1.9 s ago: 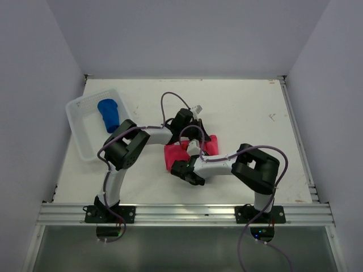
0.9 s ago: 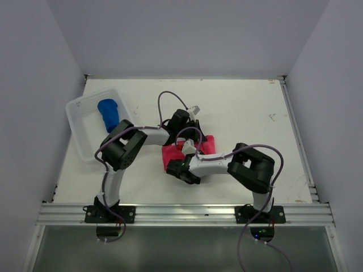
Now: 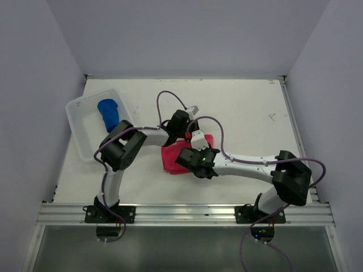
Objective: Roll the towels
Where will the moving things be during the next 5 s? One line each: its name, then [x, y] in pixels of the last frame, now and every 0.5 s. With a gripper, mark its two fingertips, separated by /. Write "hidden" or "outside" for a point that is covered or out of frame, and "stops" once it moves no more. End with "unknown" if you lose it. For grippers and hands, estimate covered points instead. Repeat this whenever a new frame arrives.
pink towel: [187, 155] [187, 155] [187, 155] [187, 155] [187, 155] [186, 155] [185, 155] [185, 157] [184, 158] [182, 159] [181, 159]
robot's left gripper: [204, 139]/[204, 139] [204, 139]/[204, 139] [203, 139]/[204, 139] [203, 139]/[204, 139] [203, 139]/[204, 139] [203, 139]/[203, 139] [202, 138]/[202, 138] [201, 138]/[201, 138] [195, 139]/[200, 138] [196, 131]/[202, 130] [197, 130]/[201, 130]
robot's right gripper: [206, 160]/[212, 158] [211, 157]/[218, 157] [207, 149]/[215, 150] [209, 152]/[215, 154] [206, 157]/[213, 158] [205, 159]/[212, 160] [207, 158]/[208, 159] [209, 160]/[210, 160] [208, 162]/[210, 161] [207, 162]/[208, 162] [201, 164]/[201, 163]

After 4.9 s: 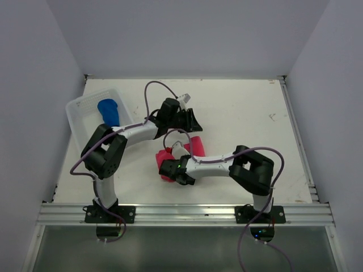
robot's left gripper: [197, 130]/[202, 129] [193, 141]/[197, 141] [197, 145]/[200, 145] [198, 151]/[201, 151] [196, 154]/[198, 154] stops
robot's right gripper: [201, 164]/[202, 163] [200, 165]/[200, 164] [200, 165]/[200, 164] [200, 165]/[200, 164] [200, 165]/[201, 164] [201, 167]/[203, 164] [199, 169]/[207, 163] [194, 171]/[205, 165] [203, 165]/[213, 164] [199, 167]/[207, 167] [202, 168]/[204, 168]

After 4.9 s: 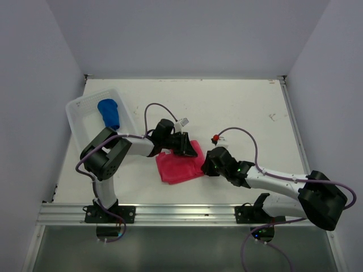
robot's left gripper: [195, 155]/[197, 155] [194, 152]/[196, 152] [193, 145]/[195, 145] [190, 151]/[192, 150] [188, 155]/[190, 155] stops
robot's right gripper: [202, 168]/[204, 168] [198, 170]/[200, 169] [196, 170]/[198, 169] [192, 171]/[193, 170] [190, 172]/[192, 171] [191, 173]/[192, 171] [188, 173]/[193, 170] [187, 171]/[196, 168] [190, 166]/[200, 166] [188, 170]/[198, 170] [191, 170]/[194, 169]

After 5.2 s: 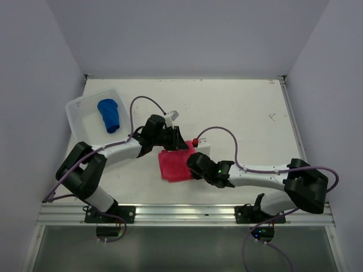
robot's left gripper: [186, 147]/[188, 148] [186, 146]/[189, 146] [183, 157]/[186, 157] [181, 158]/[183, 158] [179, 159]/[182, 159] [177, 160]/[179, 160] [176, 152]/[178, 152] [178, 148]/[181, 148] [178, 159]/[181, 159] [176, 160]/[179, 160] [175, 161]/[178, 161]
robot's right gripper: [191, 170]/[195, 169] [187, 171]/[191, 170] [186, 171]/[191, 170] [185, 169]/[196, 166] [185, 169]/[195, 168] [182, 171]/[189, 171] [188, 168]/[193, 167] [187, 168]/[190, 166] [186, 171]/[189, 169] [185, 171]/[194, 167] [187, 167]/[201, 165]

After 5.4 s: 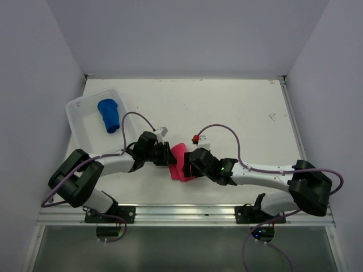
pink towel: [182, 163] [180, 163] [177, 163] [176, 163] [176, 163] [174, 164] [172, 165] [170, 166] [168, 167] [165, 167] [154, 153]
robot's left gripper: [174, 162]/[177, 162] [171, 164]/[174, 163] [165, 159]/[169, 158] [170, 153]/[174, 152] [169, 157]/[172, 157] [164, 158]/[168, 158] [161, 161]/[165, 160] [159, 162]/[162, 162] [154, 163]/[159, 162] [147, 133]/[154, 132] [110, 120]/[125, 117]
robot's right gripper: [183, 170]/[195, 168] [180, 172]/[188, 171] [177, 172]/[185, 170] [176, 172]/[184, 169] [174, 172]/[186, 169] [171, 169]/[188, 166] [167, 172]/[183, 169] [166, 174]/[178, 171] [164, 175]/[174, 172] [166, 175]/[174, 172] [155, 160]/[164, 156]

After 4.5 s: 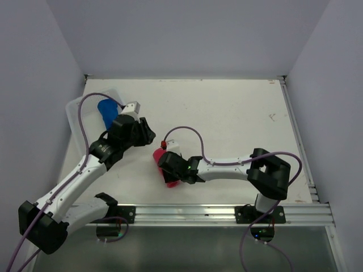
pink towel: [166, 168] [156, 155] [129, 127] [118, 128] [110, 131] [110, 133] [111, 134] [111, 137] stops
robot's left gripper: [148, 135]/[154, 134] [112, 120]/[126, 117] [93, 128]/[108, 123] [90, 130]/[105, 124] [94, 129]/[109, 124] [95, 129]/[111, 124] stops
robot's right gripper: [166, 175]/[174, 172] [157, 162]/[165, 158] [131, 135]/[139, 131] [113, 134]/[120, 131] [110, 140]/[117, 137] [110, 143]/[117, 140] [110, 145]/[117, 142] [108, 149]/[115, 145] [106, 153]/[119, 145] [106, 152]/[120, 144] [106, 145]/[121, 137]

